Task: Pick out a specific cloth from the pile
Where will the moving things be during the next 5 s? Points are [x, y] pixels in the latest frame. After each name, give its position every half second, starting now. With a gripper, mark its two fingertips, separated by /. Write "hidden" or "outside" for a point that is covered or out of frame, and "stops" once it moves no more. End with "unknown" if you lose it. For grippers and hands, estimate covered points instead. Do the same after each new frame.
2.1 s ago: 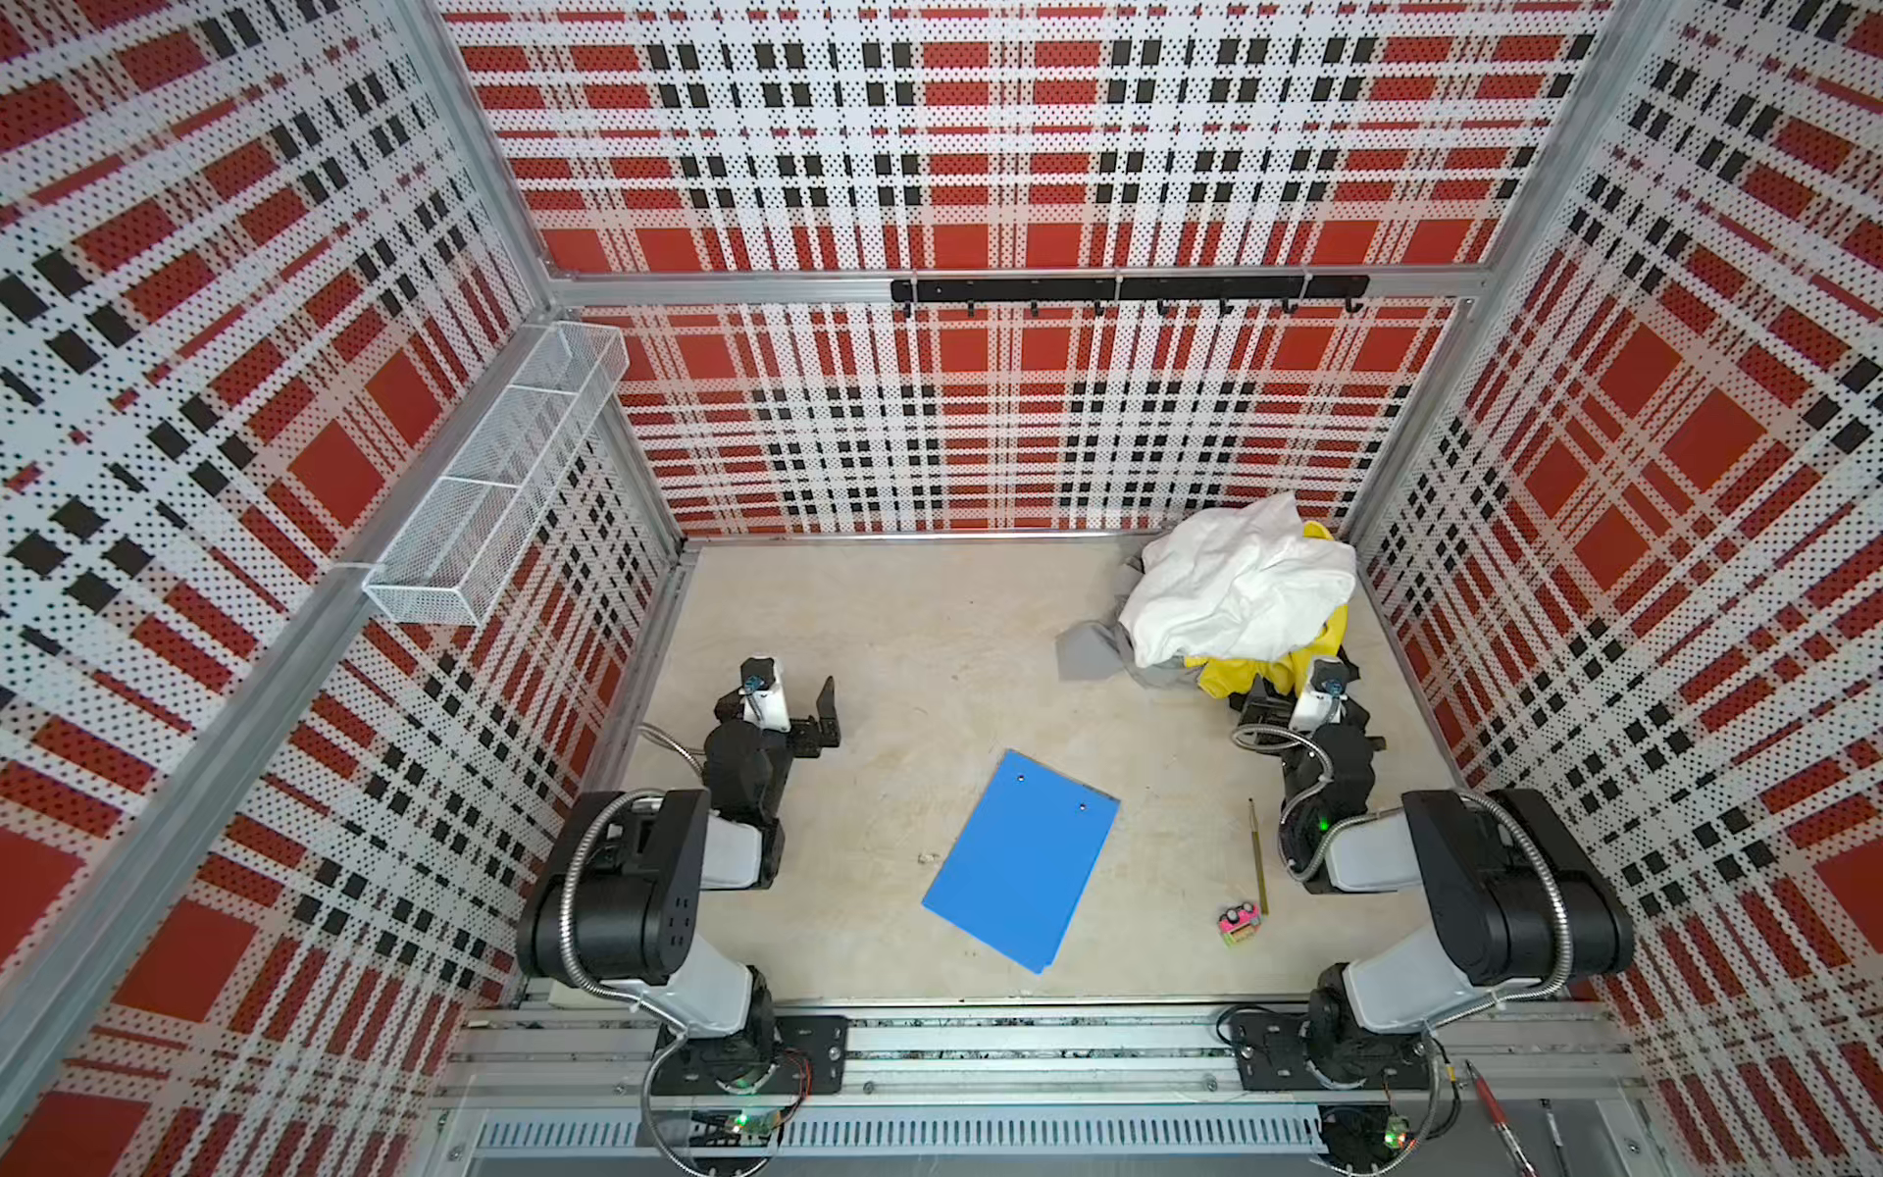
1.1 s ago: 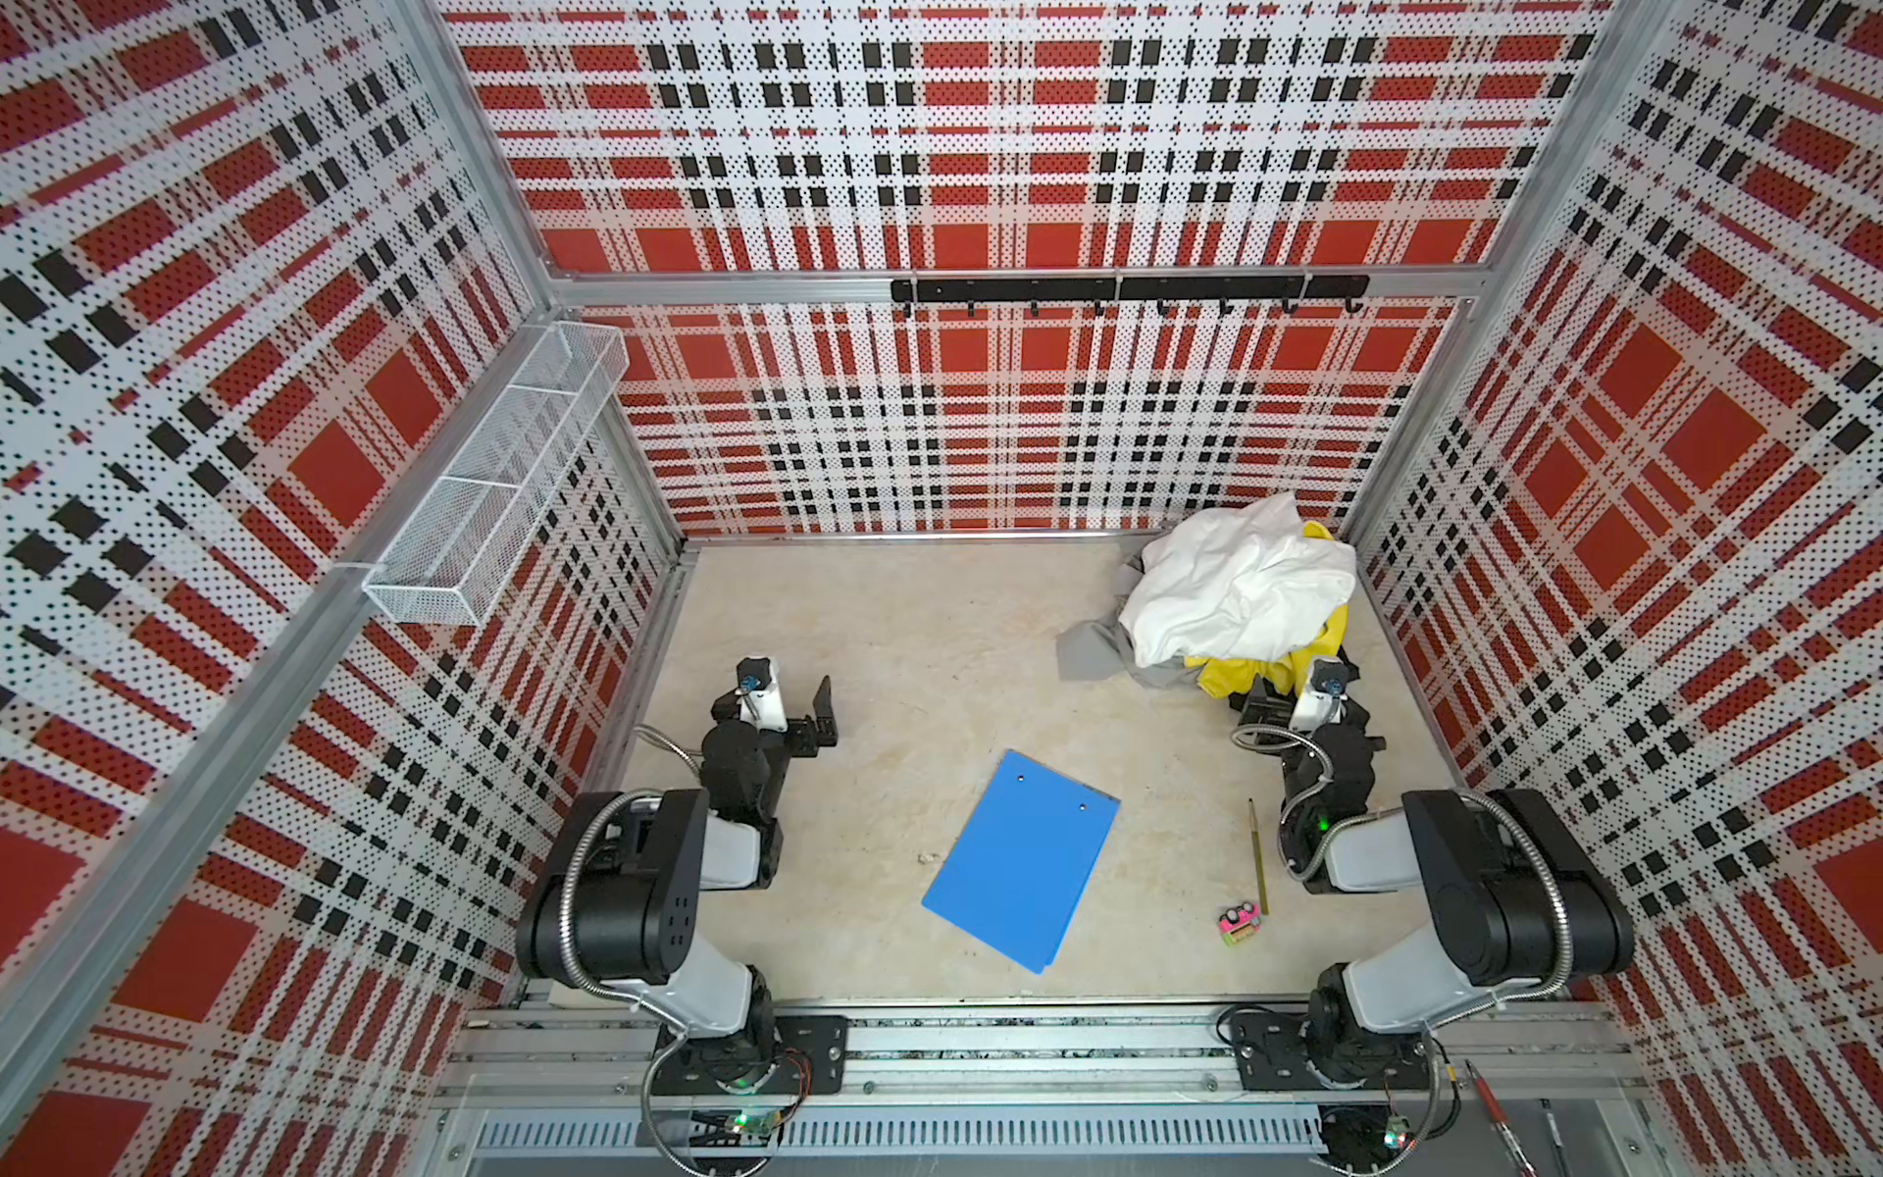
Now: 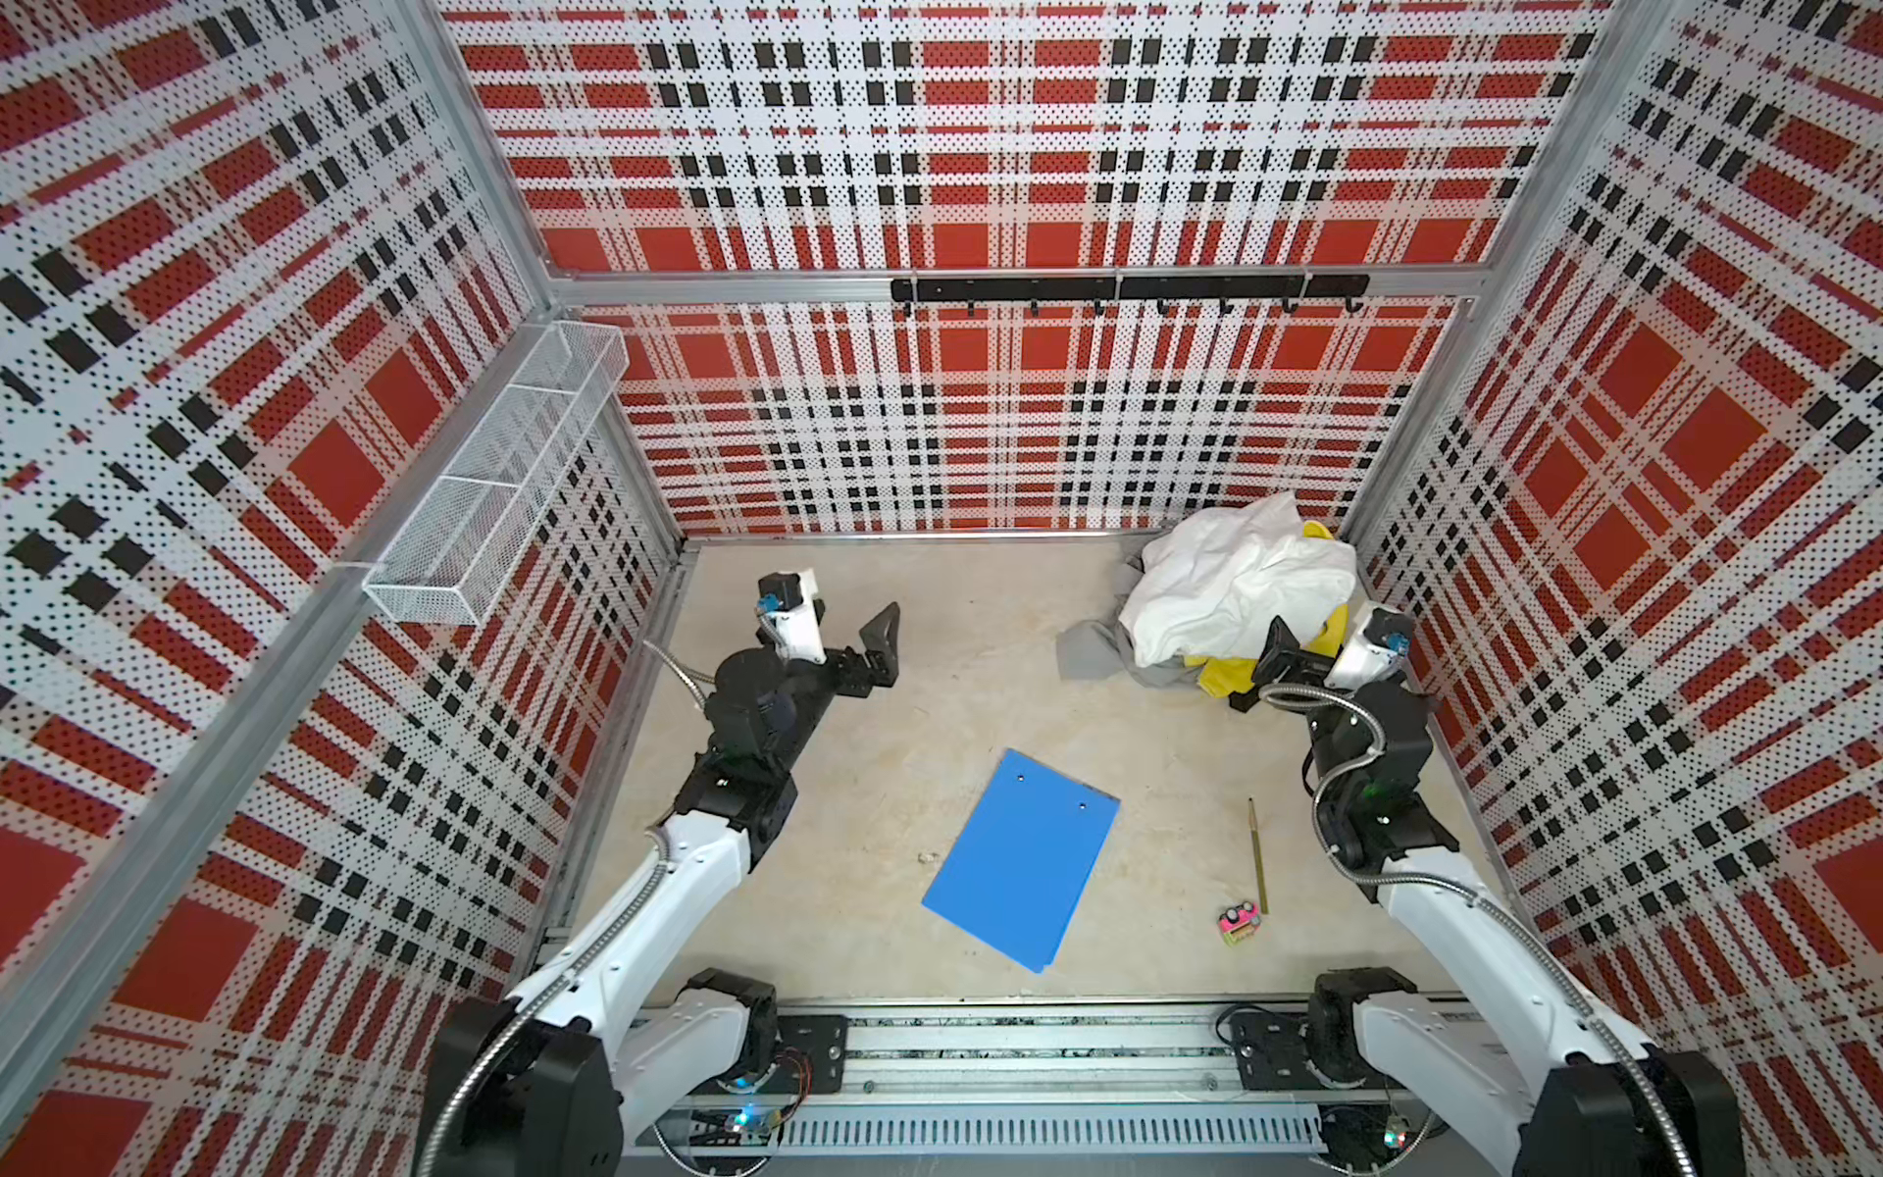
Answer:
yellow cloth: [1271, 630] [1271, 630] [1271, 630] [1271, 630] [1271, 628] [1271, 620] [1265, 627] [1258, 634] [1265, 621] [1271, 605] [1270, 590]
robot's left gripper: [823, 606]/[893, 612] [905, 518]/[966, 537] [921, 572]/[973, 596] stops
robot's right gripper: [1276, 622]/[1353, 642] [1252, 573]/[1329, 593] [1212, 609]/[1282, 624] [1178, 634]/[1244, 645] [1174, 579]/[1244, 591] [1184, 589]/[1215, 593] [1177, 573]/[1184, 574] [1274, 497]/[1290, 501] [1166, 586]/[1233, 590] [1140, 610]/[1203, 607] [1158, 616]/[1165, 616]

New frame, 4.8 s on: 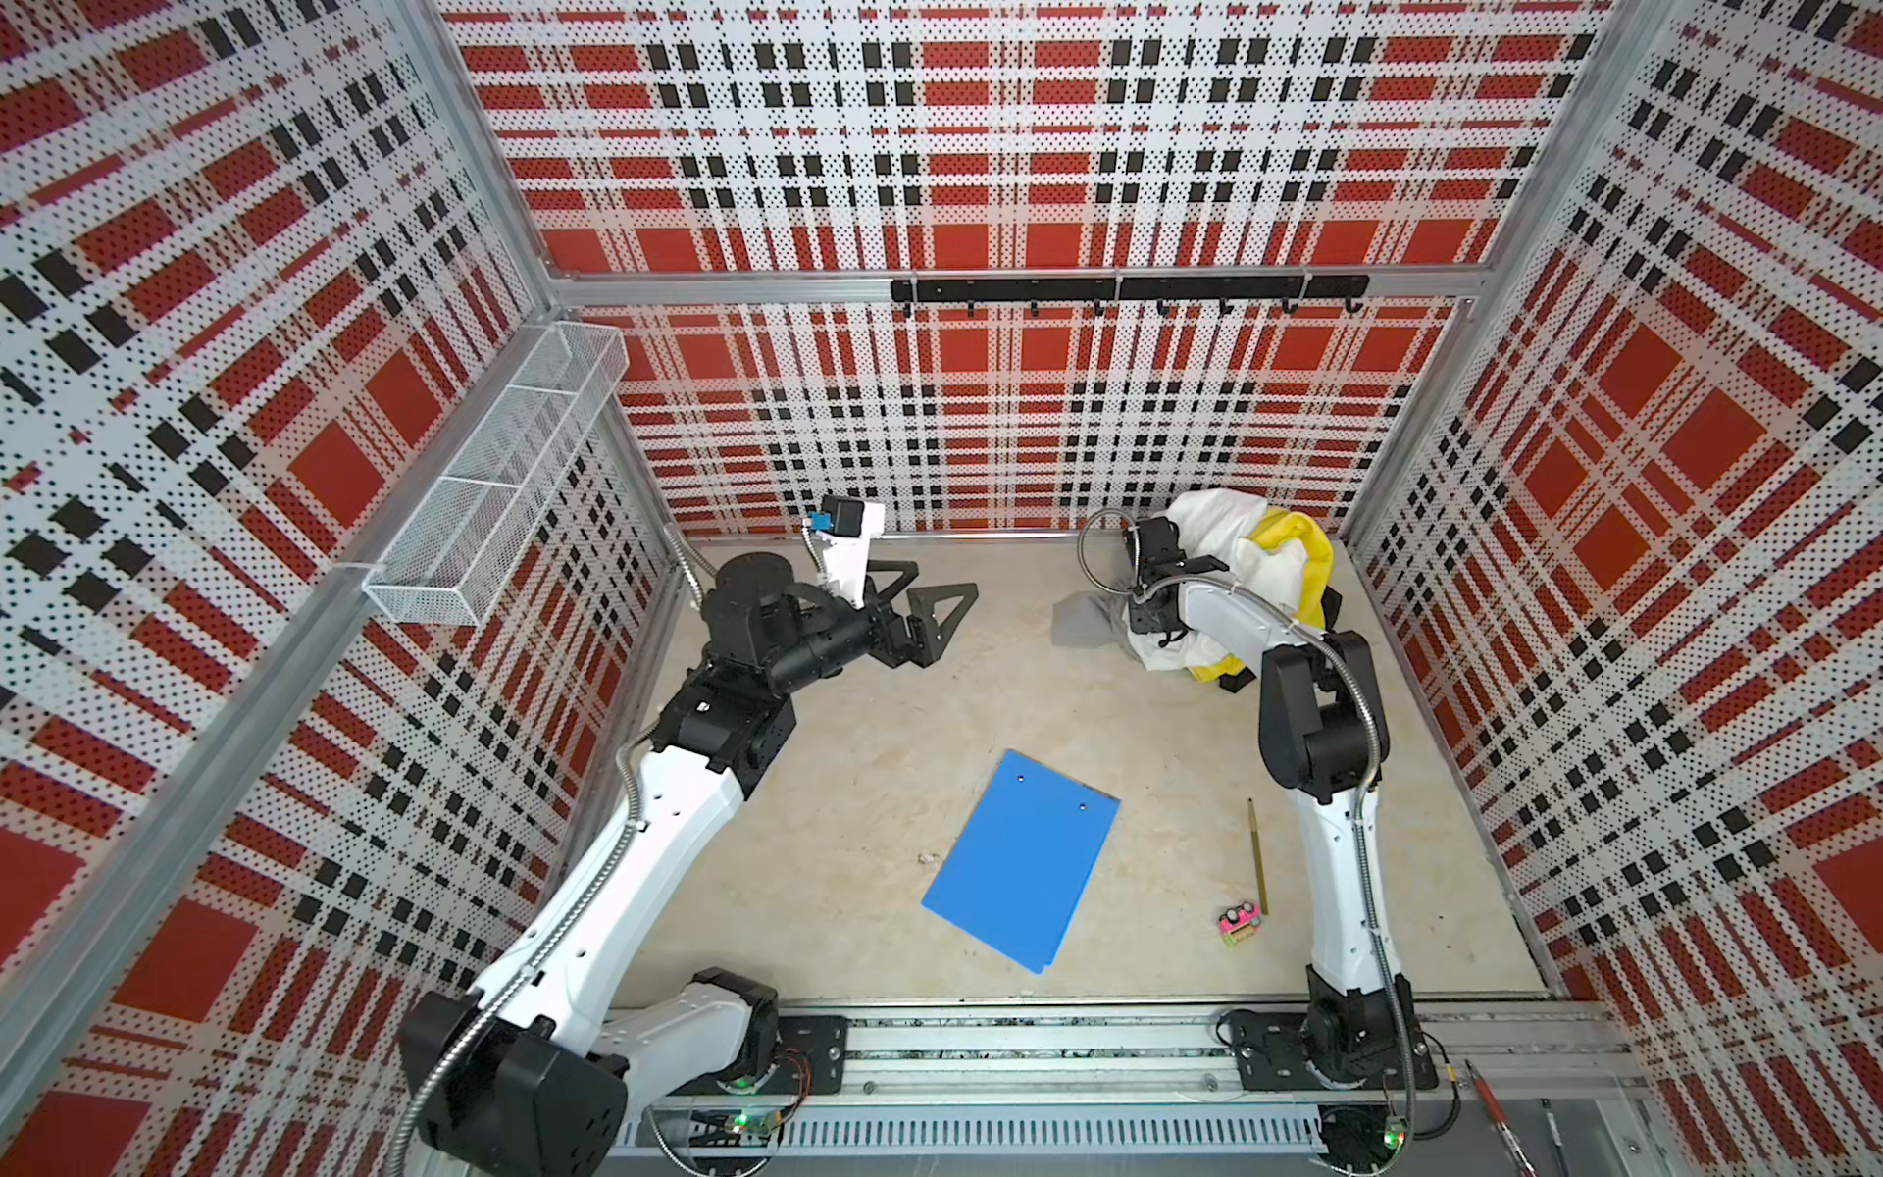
gray cloth: [1112, 612] [1115, 615] [1121, 613] [1124, 612] [1124, 612] [1124, 612] [1121, 615] [1121, 608] [1114, 621] [1146, 616] [1168, 606]
white cloth: [1218, 571] [1226, 585] [1256, 572] [1274, 559] [1275, 564] [1286, 548] [1284, 550] [1296, 550] [1294, 563] [1286, 573] [1283, 577]
yellow cloth: [1265, 588] [1276, 593] [1260, 612] [1245, 621] [1251, 624] [1251, 629] [1253, 619] [1253, 634] [1254, 642] [1271, 648] [1274, 650]
black cloth: [1244, 627] [1237, 632] [1220, 618] [1209, 609] [1209, 609] [1209, 609] [1210, 610] [1220, 620] [1239, 633] [1239, 637] [1224, 639]
robot's right gripper: [1151, 615]/[1183, 612] [1160, 624]/[1168, 624] [1252, 539]/[1264, 542] [1214, 551]/[1275, 558] [1218, 541]/[1287, 548] [1155, 542]/[1201, 541] [1128, 632]/[1164, 628] [1155, 589]/[1156, 589] [1160, 527]/[1161, 527] [1220, 488]/[1221, 489] [1281, 458]/[1281, 459]

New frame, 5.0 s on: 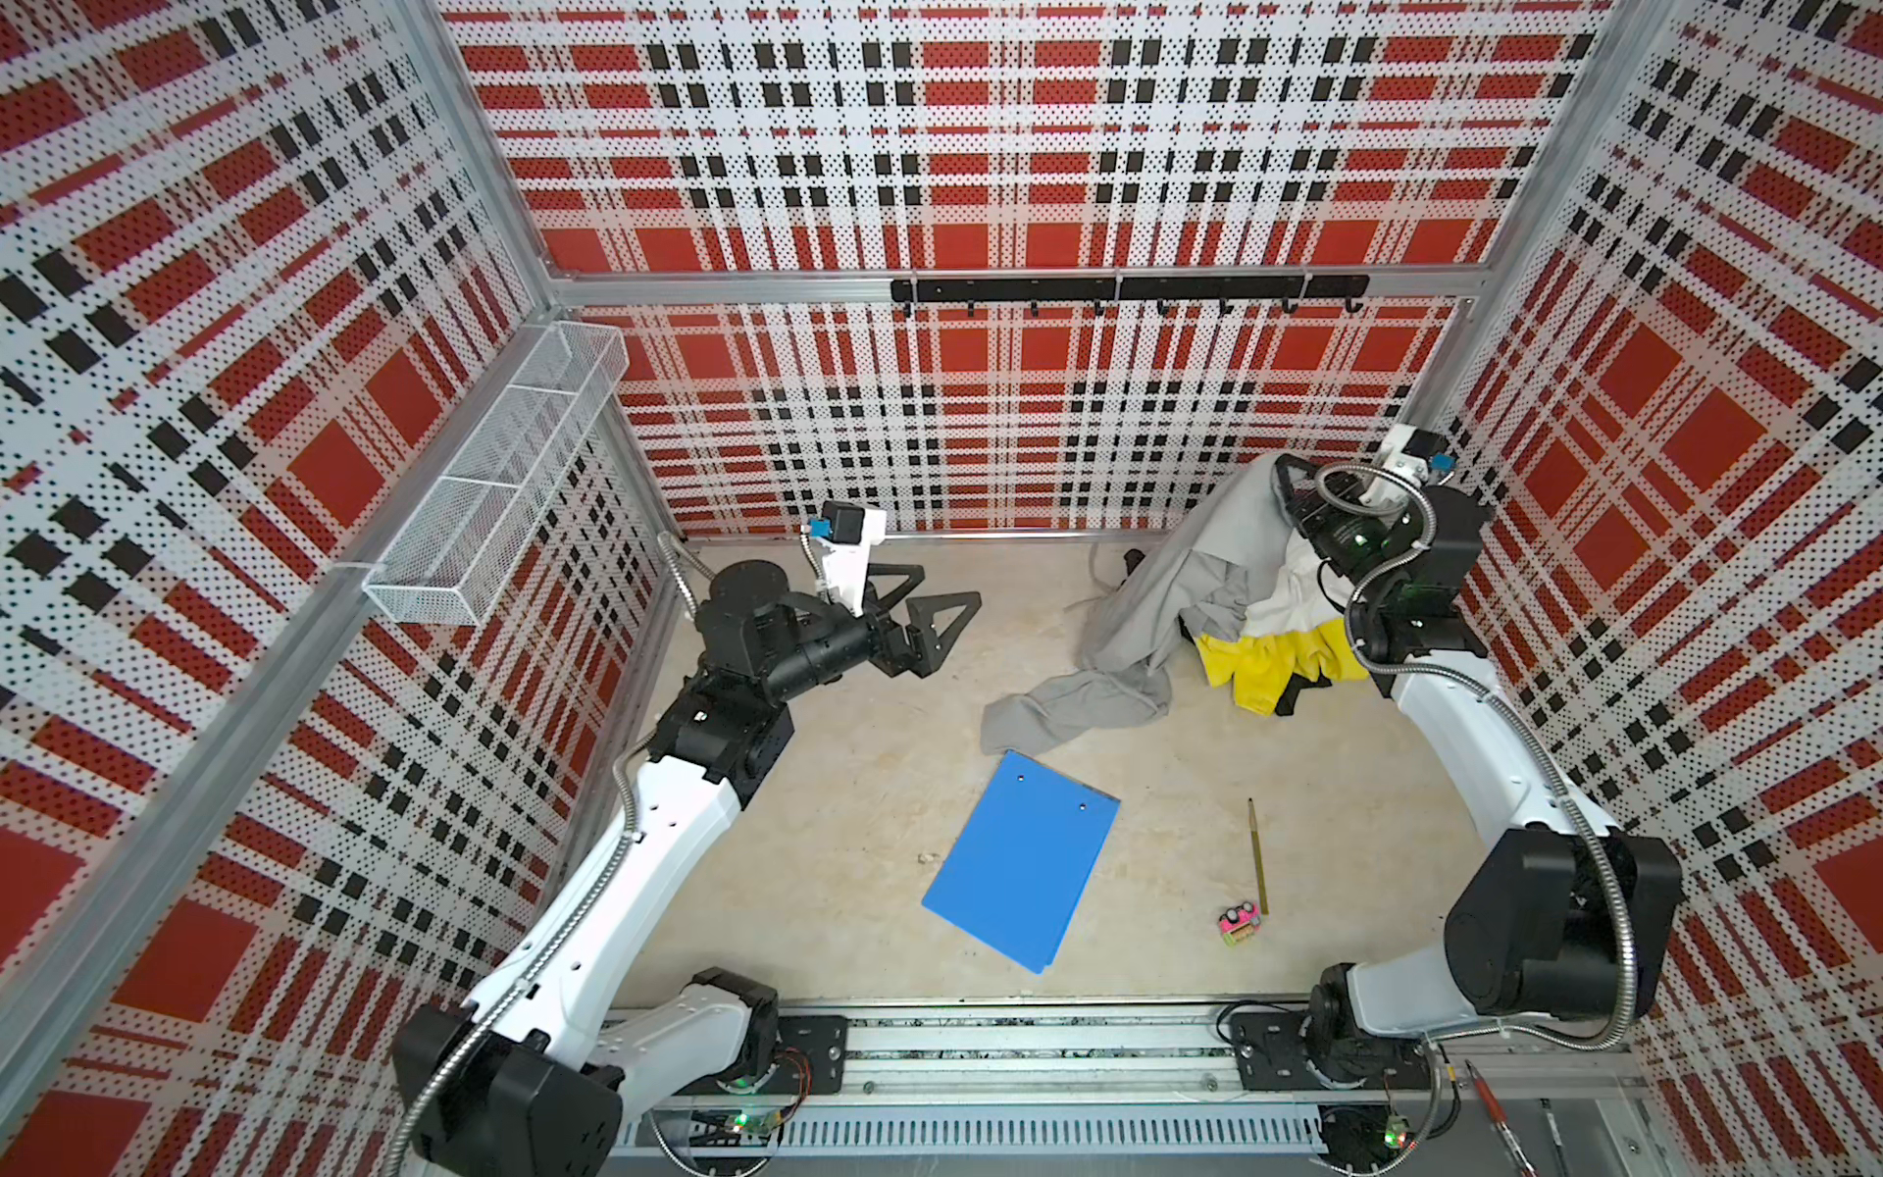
gray cloth: [1168, 606] [1218, 580] [1312, 536] [1389, 456] [1386, 398] [1359, 415] [1369, 404] [1377, 425] [1373, 440] [1364, 461] [1287, 485]
robot's left gripper: [925, 573]/[977, 601] [930, 574]/[981, 603] [931, 574]/[982, 603] [942, 579]/[992, 609] [968, 592]/[1016, 626] [1068, 597]/[1113, 640] [1217, 570]/[1264, 618] [1279, 570]/[1316, 625] [1322, 585]/[1335, 606] [1318, 594]/[1319, 596] [1181, 483]/[1182, 484]
robot's right gripper: [1281, 458]/[1281, 459] [1341, 377]/[1341, 378] [1463, 288]/[1463, 288] [1602, 151]/[1602, 152] [1600, 34]/[1600, 35] [1558, 57]/[1558, 58] [1576, 76]/[1575, 76] [1565, 91]/[1565, 91] [1533, 117]/[1532, 118] [1533, 141]/[1533, 141] [1461, 246]/[1461, 246]

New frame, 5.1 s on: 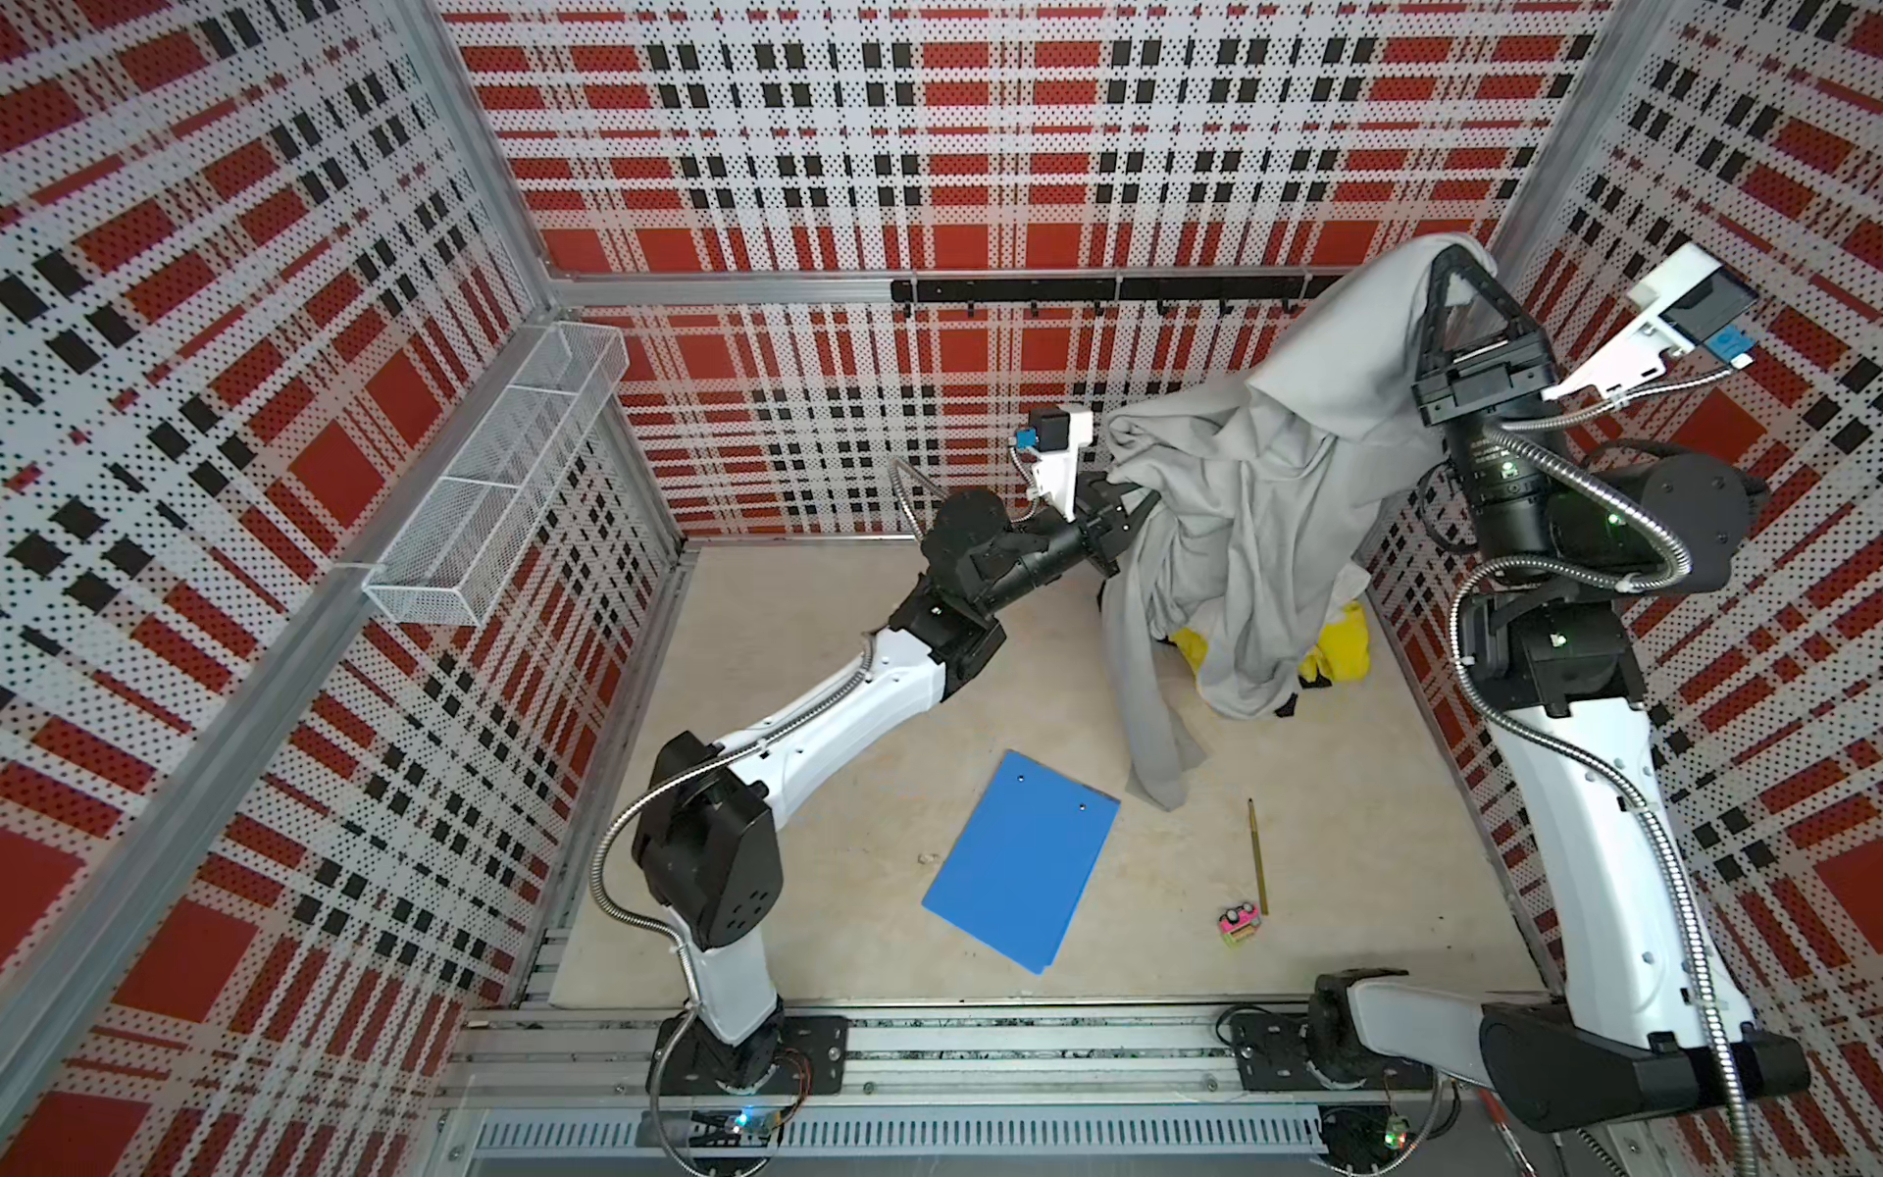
gray cloth: [1274, 488] [1303, 486] [1327, 474] [1308, 506] [1232, 549] [1135, 532] [1033, 455] [904, 455] [873, 537] [865, 614] [865, 647]
robot's left gripper: [1169, 476]/[1171, 477] [1203, 548]/[1243, 587] [1277, 584]/[1323, 639] [1304, 602]/[1306, 605] [1165, 529]/[1167, 531] [1119, 392]/[1122, 393] [1015, 290]/[1019, 292] [877, 299]/[881, 300] [852, 378]/[856, 378] [822, 508]/[826, 507] [843, 564]/[847, 564]
robot's right gripper: [1451, 251]/[1451, 252] [1434, 200]/[1434, 201] [1436, 198]/[1436, 199] [1426, 222]/[1426, 223] [1398, 371]/[1399, 372] [1226, 572]/[1248, 577] [1162, 677]/[1217, 674] [1161, 700]/[1214, 691] [1091, 734]/[1148, 715] stops

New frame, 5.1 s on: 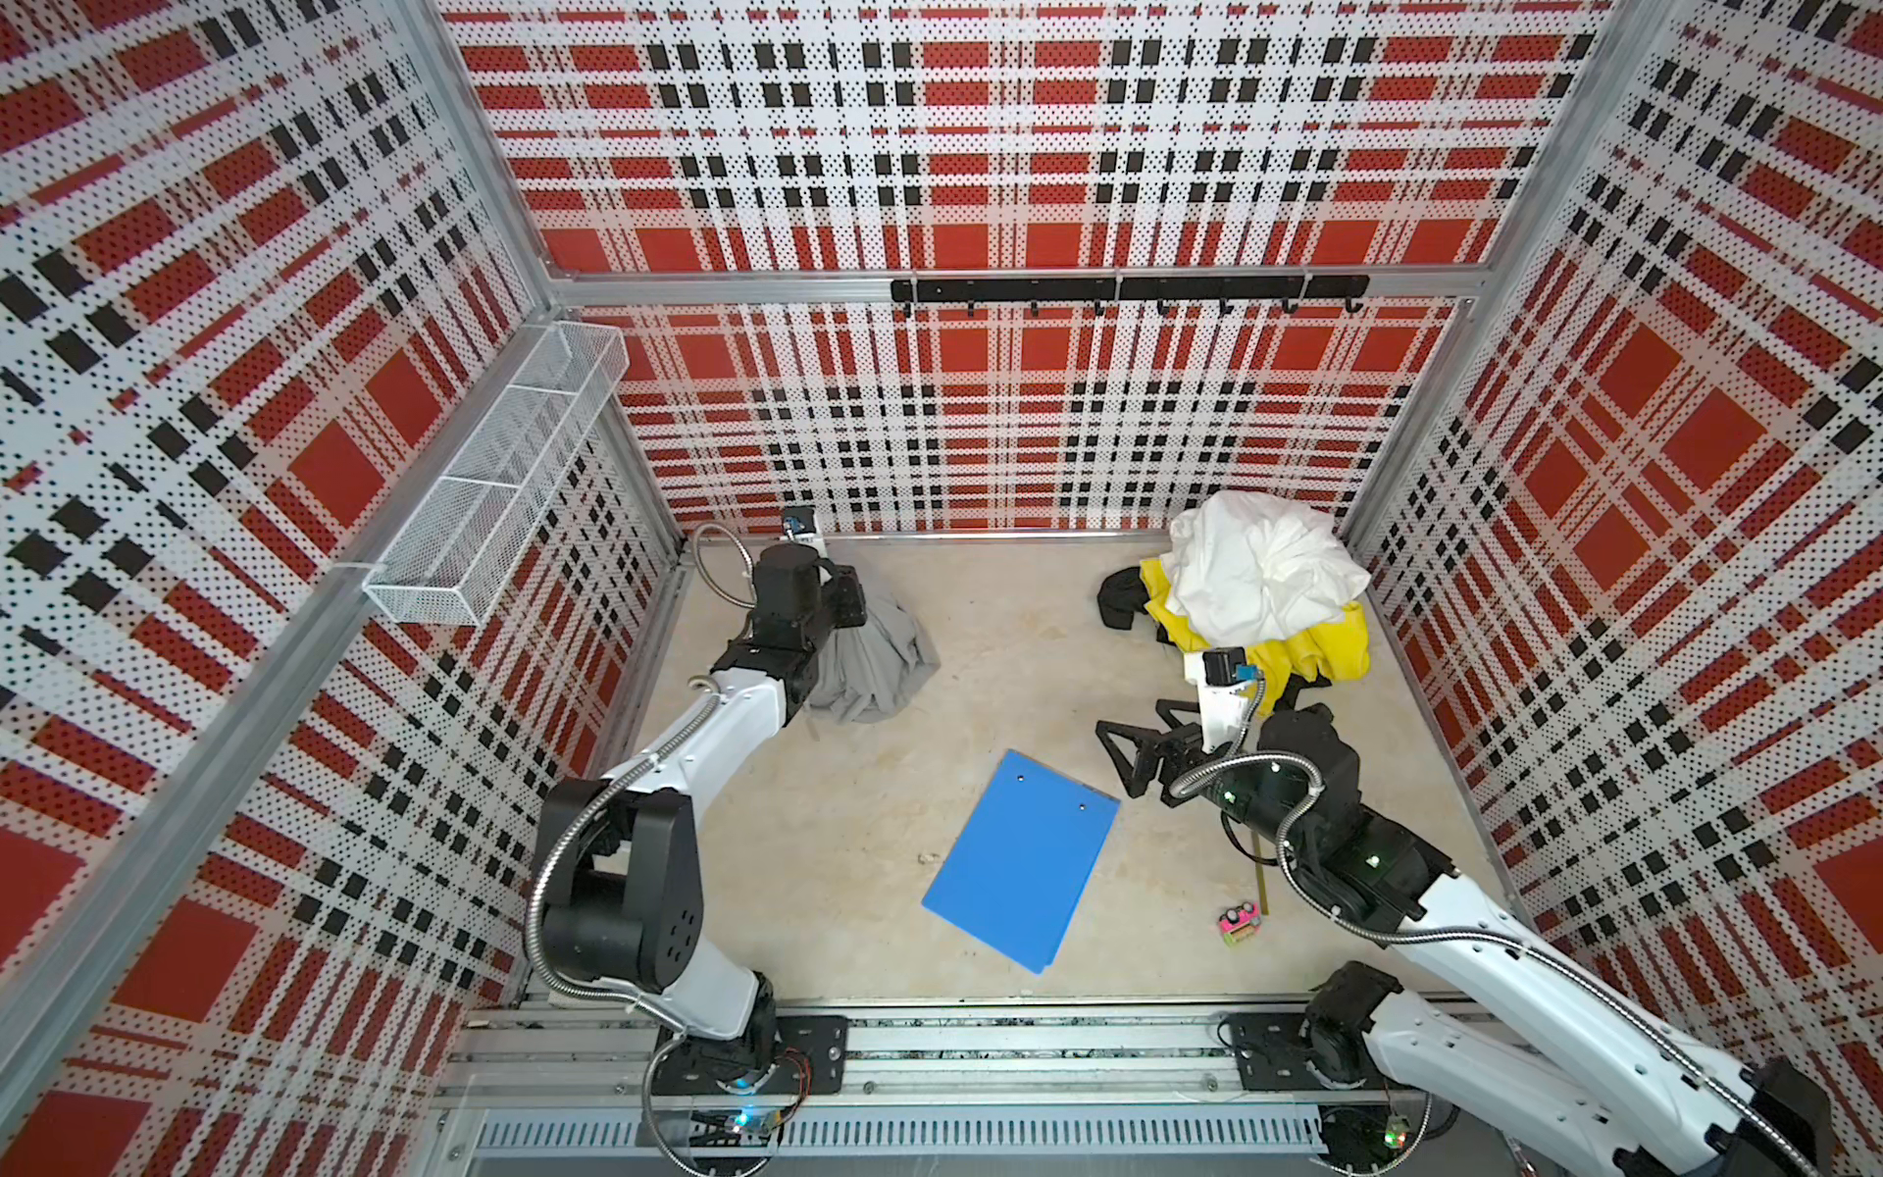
robot's left gripper: [838, 570]/[841, 570] [838, 610]/[849, 608] [813, 646]/[870, 631] [797, 644]/[863, 628] [825, 622]/[867, 612] [831, 660]/[875, 649] [816, 621]/[876, 606] [790, 633]/[857, 620] [740, 726]/[812, 710] [753, 702]/[823, 697] [750, 689]/[819, 685]
robot's right gripper: [1098, 725]/[1156, 705] [1098, 728]/[1152, 705] [1108, 727]/[1165, 707] [1105, 729]/[1162, 710] [1103, 727]/[1159, 709] [1100, 729]/[1155, 710] [1110, 738]/[1167, 717] [1144, 733]/[1214, 723] [1207, 708]/[1285, 716] [1272, 689]/[1348, 706] [1251, 691]/[1324, 700]

